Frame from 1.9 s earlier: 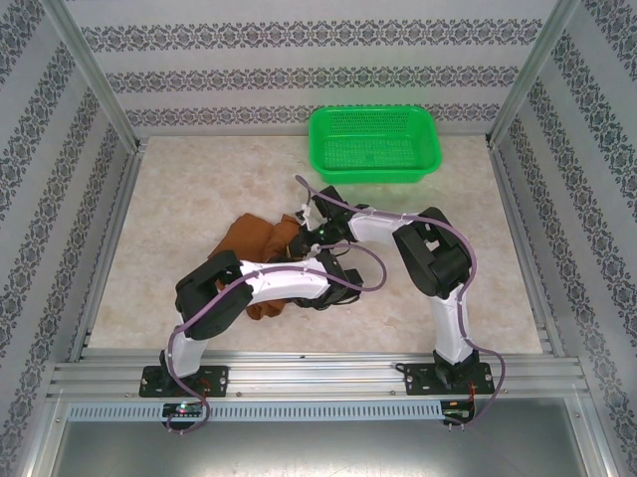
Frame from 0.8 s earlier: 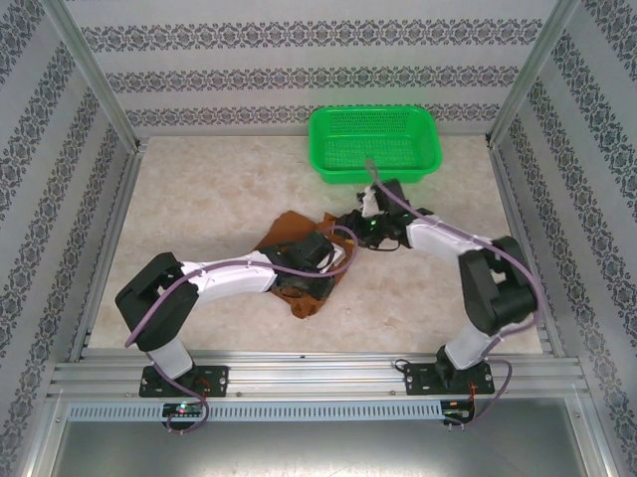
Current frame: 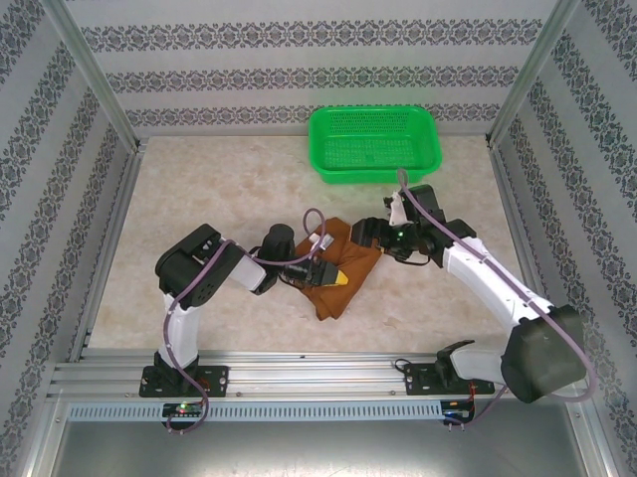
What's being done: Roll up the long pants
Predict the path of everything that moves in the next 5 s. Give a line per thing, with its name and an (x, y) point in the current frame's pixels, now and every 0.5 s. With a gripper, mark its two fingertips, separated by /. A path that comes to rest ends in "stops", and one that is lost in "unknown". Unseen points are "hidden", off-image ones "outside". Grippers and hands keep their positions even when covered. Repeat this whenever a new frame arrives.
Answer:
brown long pants: (336, 263) (334, 259) (326, 256) (320, 255) (316, 254) (314, 253) (322, 251) (340, 253) (350, 250) (343, 238) (338, 234)
robot's left gripper: (345, 281)/(346, 281) (343, 275)/(343, 274) (336, 271)/(338, 270) (309, 269)/(320, 278) (322, 264)/(341, 293) (310, 262)/(329, 287) (317, 275)/(324, 283) (348, 292)/(354, 296) (341, 268)/(345, 264) (345, 261)/(347, 257) (343, 257)/(344, 251)
robot's right gripper: (353, 237)/(376, 246) (349, 249)/(373, 261) (347, 250)/(352, 252) (341, 250)/(347, 253) (338, 249)/(344, 252) (337, 247)/(343, 251) (341, 241)/(354, 250) (362, 202)/(377, 212) (369, 220)/(395, 234) (353, 237)/(379, 252) (332, 226)/(357, 240)

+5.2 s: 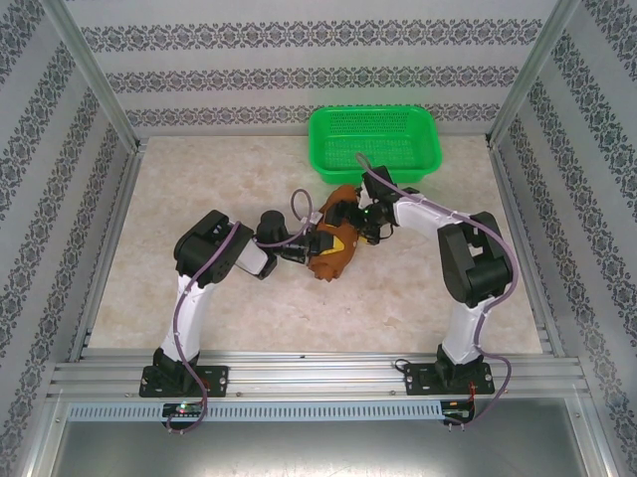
brown long pants: (336, 233) (327, 229) (311, 233) (316, 215) (339, 157) (358, 125) (365, 143) stops
robot's left gripper: (341, 254)/(342, 248) (338, 250)/(339, 244) (327, 254)/(332, 248) (274, 241)/(287, 239) (278, 261)/(287, 258) (289, 244)/(295, 241) (287, 243)/(294, 240) (242, 195)/(252, 195) (167, 246)/(204, 241) (177, 230)/(212, 226) (185, 216)/(220, 216)
robot's right gripper: (328, 226)/(354, 239) (323, 228)/(341, 236) (322, 232)/(327, 235) (316, 215)/(322, 217) (335, 146)/(339, 148) (380, 98)/(381, 100) (375, 133)/(385, 151) (397, 125)/(434, 133) (405, 229)/(442, 227) (403, 229)/(439, 225) (412, 227)/(446, 226)

